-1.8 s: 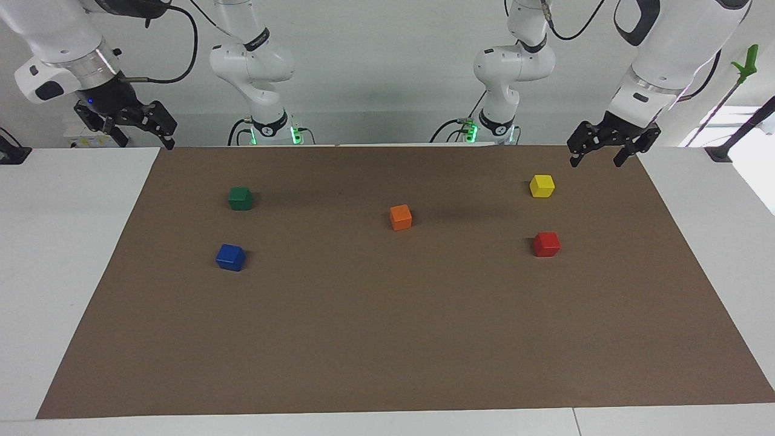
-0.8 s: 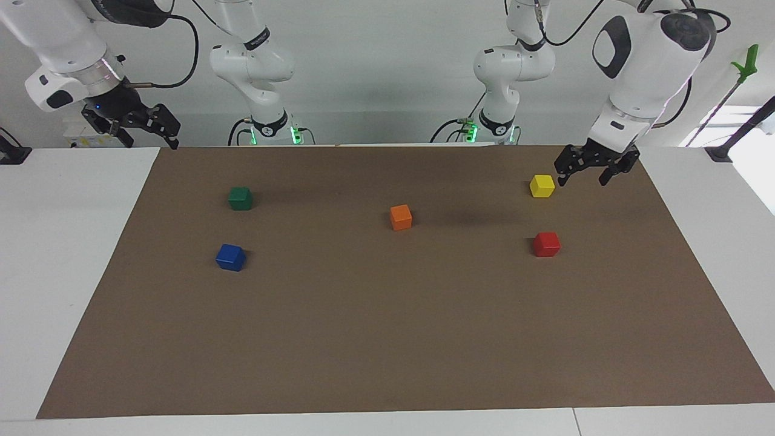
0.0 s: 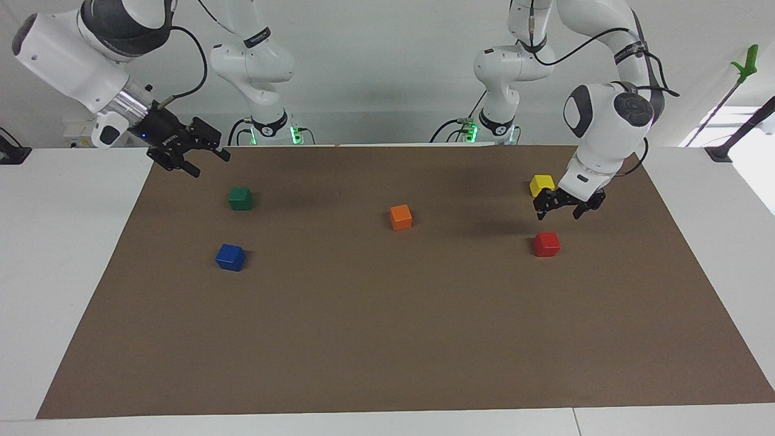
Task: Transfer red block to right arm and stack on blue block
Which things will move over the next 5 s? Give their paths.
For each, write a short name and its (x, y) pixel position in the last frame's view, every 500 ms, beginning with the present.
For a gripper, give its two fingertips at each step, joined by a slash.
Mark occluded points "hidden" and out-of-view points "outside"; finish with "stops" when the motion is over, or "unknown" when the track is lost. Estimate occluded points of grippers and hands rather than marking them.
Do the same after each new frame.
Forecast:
red block: (546, 245) (546, 245) (547, 245) (548, 237) (525, 193) (465, 131) (439, 131) (418, 133) (408, 131) stops
robot's left gripper: (543, 217)/(577, 215) (540, 231)/(573, 230) (534, 248)/(566, 246) (540, 248)/(557, 246) (520, 203)/(535, 195) (462, 145)/(470, 131) (435, 143)/(432, 125) (420, 151)/(416, 133) (403, 145)/(401, 128) stops
robot's right gripper: (199, 173)/(228, 158) (246, 187)/(260, 162) (293, 175)/(291, 145) (348, 155)/(333, 128) (373, 153)/(352, 135) (381, 152)/(360, 134) (402, 146)/(381, 129) (414, 142)/(393, 127) (417, 142)/(396, 126) (418, 142)/(401, 129) (418, 141)/(406, 131)

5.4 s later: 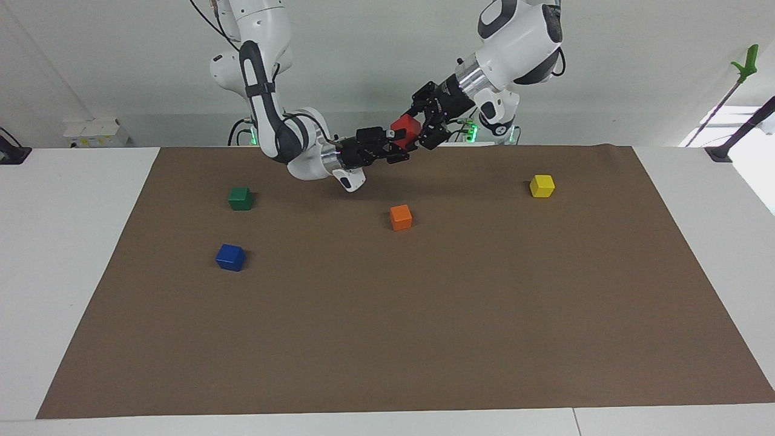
red block: (406, 131) (410, 128) (411, 123) (401, 124) (374, 136) (321, 159) (261, 183) (231, 209) (224, 226) (221, 235) (219, 244)
robot's left gripper: (407, 146)/(402, 121) (427, 150)/(418, 120) (478, 173)/(468, 147) (527, 186)/(529, 165) (571, 180)/(593, 164) (587, 174)/(620, 161) (578, 173)/(614, 166) (564, 174)/(602, 170) stops
robot's right gripper: (419, 143)/(407, 132) (422, 142)/(410, 132) (427, 130)/(415, 117) (412, 144)/(411, 131) (381, 148)/(391, 137) (312, 173)/(332, 168) (248, 191)/(271, 192) (213, 216)/(236, 220) (215, 234)/(237, 238) (210, 248)/(231, 254) (206, 250)/(226, 258)

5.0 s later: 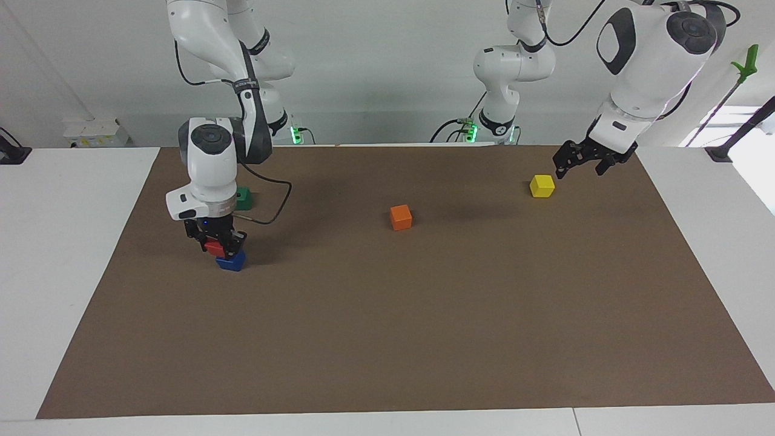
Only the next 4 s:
robot's right gripper: (206, 251)/(226, 258) (208, 259)/(229, 266) (209, 260)/(229, 267) (209, 259)/(232, 267) (200, 251)/(232, 263) (164, 212)/(204, 217) (151, 155)/(194, 159) (143, 139)/(186, 141) (150, 162)/(192, 164)

